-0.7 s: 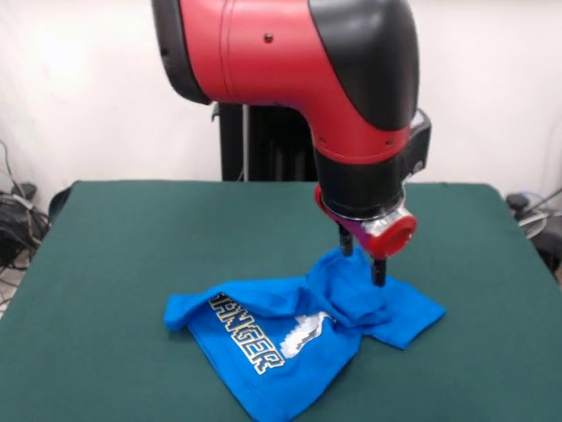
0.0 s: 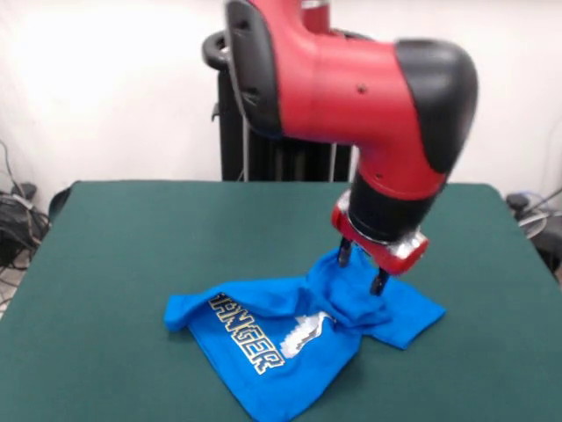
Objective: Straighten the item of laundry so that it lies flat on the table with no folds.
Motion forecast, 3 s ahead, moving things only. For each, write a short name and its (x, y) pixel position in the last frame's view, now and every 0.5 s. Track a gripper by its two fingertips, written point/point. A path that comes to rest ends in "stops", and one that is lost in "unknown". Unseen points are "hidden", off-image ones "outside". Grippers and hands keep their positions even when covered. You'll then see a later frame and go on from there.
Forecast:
blue printed t-shirt: (303, 327) (303, 328) (302, 328) (301, 327) (299, 324) (299, 315) (290, 302)
gripper: (370, 287)/(347, 268) (367, 297)/(345, 278) (351, 292)/(337, 280) (341, 281)/(341, 281) (330, 256)/(330, 256) (325, 202)/(325, 202) (305, 172)/(305, 172)

